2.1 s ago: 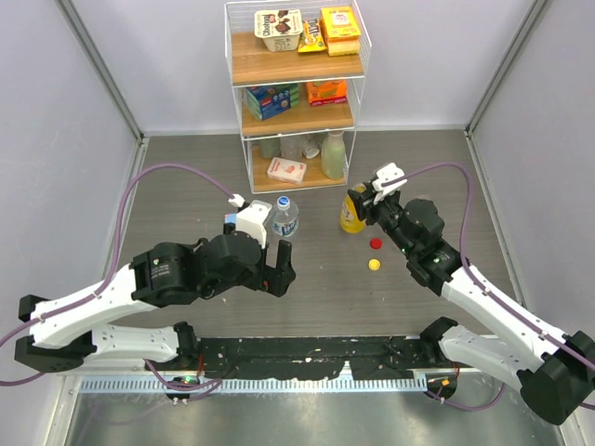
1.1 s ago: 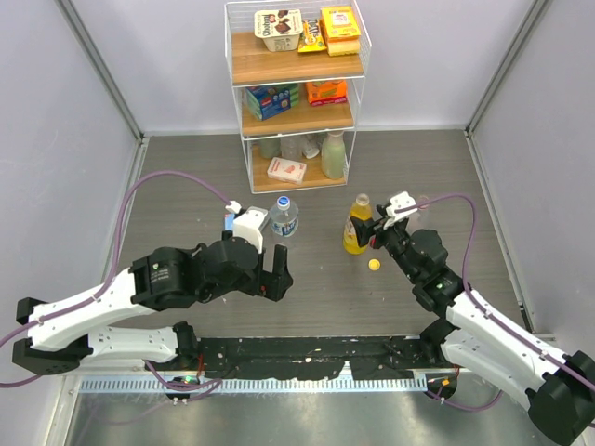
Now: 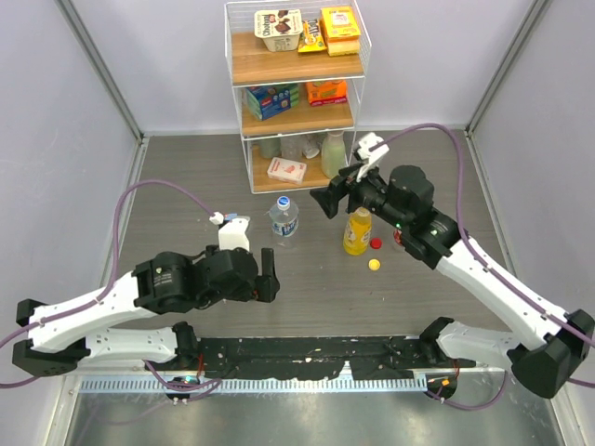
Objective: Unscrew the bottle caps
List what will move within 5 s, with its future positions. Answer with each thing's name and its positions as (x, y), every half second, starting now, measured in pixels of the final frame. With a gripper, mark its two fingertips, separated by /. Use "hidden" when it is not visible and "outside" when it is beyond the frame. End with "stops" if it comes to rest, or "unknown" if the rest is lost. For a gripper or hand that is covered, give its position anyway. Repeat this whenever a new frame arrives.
clear water bottle with blue-green label: (284, 222) (284, 222) (284, 222) (281, 222) (286, 219) (318, 206) (325, 210) (322, 221) (319, 232) stops
white and blue bottle cap: (284, 201) (284, 201) (284, 201) (280, 201) (289, 196) (331, 179) (336, 178) (335, 186) (334, 193) stops
robot's left gripper: (241, 281)/(278, 284) (235, 291)/(272, 293) (237, 292)/(273, 295) (237, 291)/(273, 296) (243, 275)/(281, 283) (280, 246)/(318, 257) (295, 226)/(332, 243) (276, 231)/(313, 248) (289, 239)/(324, 255) (295, 248)/(324, 262) (296, 251)/(319, 262)
robot's right gripper: (312, 191)/(338, 172) (272, 212)/(294, 189) (272, 211)/(292, 194) (274, 207)/(284, 200) (282, 197)/(293, 191) (331, 176)/(341, 177) (331, 186)/(341, 190) (330, 192)/(339, 197) (331, 193)/(340, 198) (330, 193)/(339, 198) (329, 188)/(345, 196)

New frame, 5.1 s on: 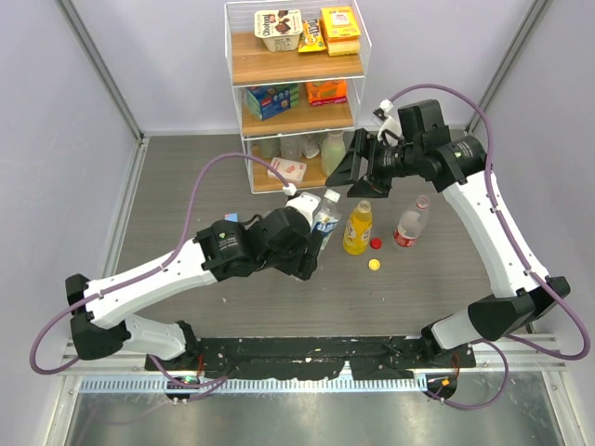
clear water bottle with blue-green label: (319, 232) (299, 238) (301, 237) (303, 237) (306, 235) (304, 235) (298, 237) (297, 245) (301, 246) (299, 240) (295, 233)
white and blue bottle cap: (332, 196) (309, 198) (310, 194) (313, 195) (316, 191) (314, 191) (303, 192) (300, 196) (304, 196) (302, 191) (298, 187)
robot's left gripper: (292, 254)/(315, 265) (279, 261)/(301, 270) (284, 261)/(306, 269) (286, 261)/(308, 269) (290, 259)/(312, 267) (289, 260)/(311, 267) (283, 262)/(305, 270) (289, 267)/(306, 277) (299, 269)/(312, 281) (296, 269)/(312, 279) (279, 262)/(300, 270)
robot's right gripper: (328, 183)/(348, 194) (324, 170)/(341, 183) (323, 163)/(341, 175) (300, 181)/(327, 184) (305, 187)/(324, 190) (304, 188)/(315, 191) (291, 190)/(299, 191) (290, 193)/(292, 191) (293, 193)/(292, 190) (306, 177)/(309, 172) (313, 161)/(330, 162)

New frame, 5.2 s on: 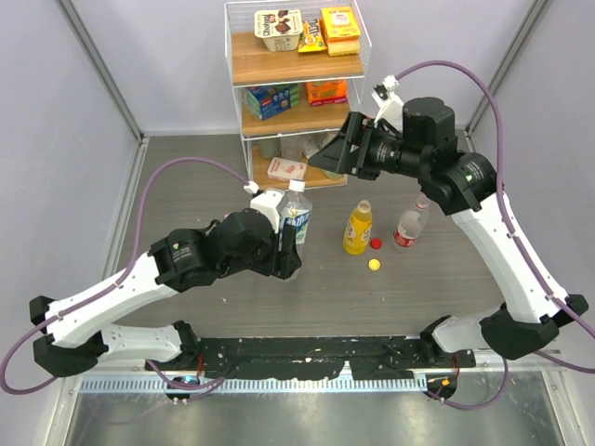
clear water bottle with blue-green label: (293, 230) (303, 226) (304, 226) (302, 226) (301, 230) (304, 231) (308, 229) (304, 233) (301, 228) stops
white and blue bottle cap: (297, 185) (312, 184) (314, 183) (312, 182) (309, 183) (309, 181) (313, 175) (312, 186) (311, 182) stops
robot's left gripper: (277, 254)/(299, 262) (282, 246)/(305, 256) (283, 246)/(306, 257) (282, 246)/(306, 257) (279, 253)/(302, 264) (303, 251)/(319, 264) (306, 251)/(320, 265) (291, 261)/(310, 272) (278, 249)/(301, 259) (277, 242)/(301, 253) (276, 243)/(300, 254)
robot's right gripper: (310, 162)/(333, 166) (296, 181)/(320, 184) (298, 178)/(321, 182) (304, 178)/(315, 180) (296, 182)/(305, 182) (301, 167)/(301, 165) (305, 166)/(304, 163) (320, 133)/(327, 132) (308, 144)/(332, 154) (294, 173)/(325, 180) (303, 180)/(318, 183)

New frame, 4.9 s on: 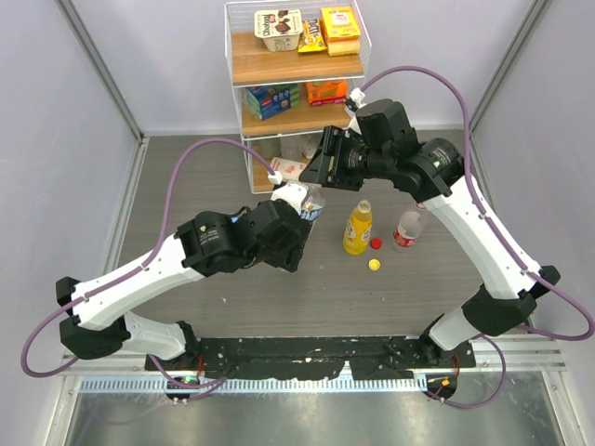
robot's left gripper: (276, 243)/(300, 254) (275, 244)/(299, 254) (279, 246)/(302, 258) (297, 247)/(316, 260) (300, 252)/(317, 265) (287, 256)/(307, 268) (272, 247)/(296, 256) stops
robot's right gripper: (301, 178)/(321, 182) (303, 180)/(314, 183) (307, 179)/(315, 180) (310, 171)/(310, 168) (315, 169)/(312, 162) (322, 151)/(328, 145) (314, 145)/(335, 156) (290, 171)/(320, 181) (302, 176)/(316, 181) stops

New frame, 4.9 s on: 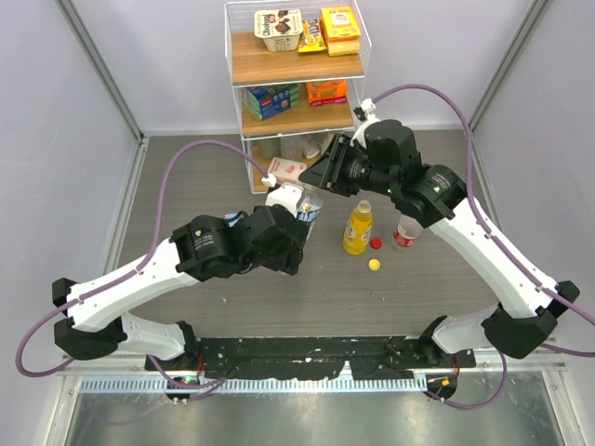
clear water bottle with blue-green label: (301, 225) (309, 228) (316, 231) (316, 236) (312, 233) (308, 229) (304, 226) (304, 227) (303, 227) (302, 231) (301, 241)
white and blue bottle cap: (311, 180) (317, 179) (322, 179) (322, 181) (319, 181) (317, 182) (314, 182) (314, 183) (312, 183) (313, 186) (308, 190)
robot's left gripper: (276, 247)/(301, 256) (288, 251)/(310, 262) (310, 255)/(326, 270) (311, 260)/(326, 275) (297, 267)/(314, 280) (284, 252)/(307, 263) (278, 248)/(302, 259) (277, 248)/(301, 259) (275, 249)/(299, 260) (277, 252)/(301, 263) (288, 262)/(308, 275)
robot's right gripper: (301, 178)/(312, 181) (310, 177)/(317, 178) (317, 172)/(315, 169) (316, 176)/(313, 171) (325, 146)/(332, 139) (321, 136)/(341, 144) (295, 168)/(323, 177) (298, 171)/(328, 180) (306, 179)/(317, 182) (305, 180)/(314, 182) (300, 184)/(305, 181)

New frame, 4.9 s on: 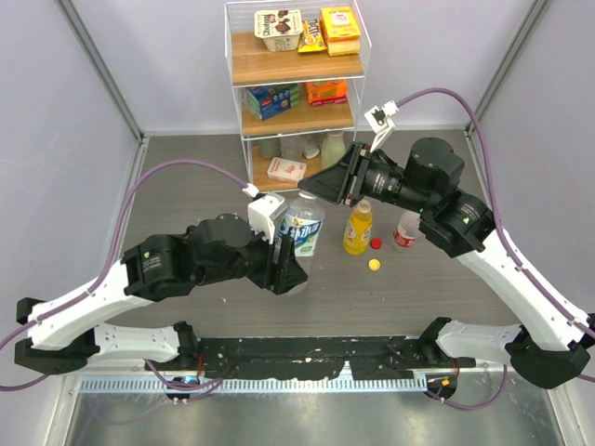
clear water bottle with blue-green label: (300, 240) (306, 249) (292, 243) (272, 234) (264, 231) (267, 234) (269, 237) (274, 241) (285, 245) (297, 248) (309, 251)
white and blue bottle cap: (308, 190) (311, 183) (314, 186) (317, 193) (316, 198) (313, 203) (311, 207) stops
robot's left gripper: (286, 262)/(306, 274) (304, 272)/(319, 287) (304, 273)/(318, 288) (271, 254)/(290, 264) (269, 257)/(289, 265) (267, 259)/(288, 268) (265, 262)/(287, 270) (263, 263)/(284, 271) (287, 272)/(305, 283) (304, 273)/(321, 286) (308, 273)/(326, 286)
robot's right gripper: (300, 184)/(305, 182) (304, 183)/(303, 178) (313, 176)/(311, 171) (314, 180)/(318, 178) (307, 221)/(315, 221) (311, 256)/(323, 255) (306, 251)/(330, 248) (308, 213)/(334, 212) (309, 193)/(313, 188) (309, 200)/(312, 195) (309, 210)/(311, 205)

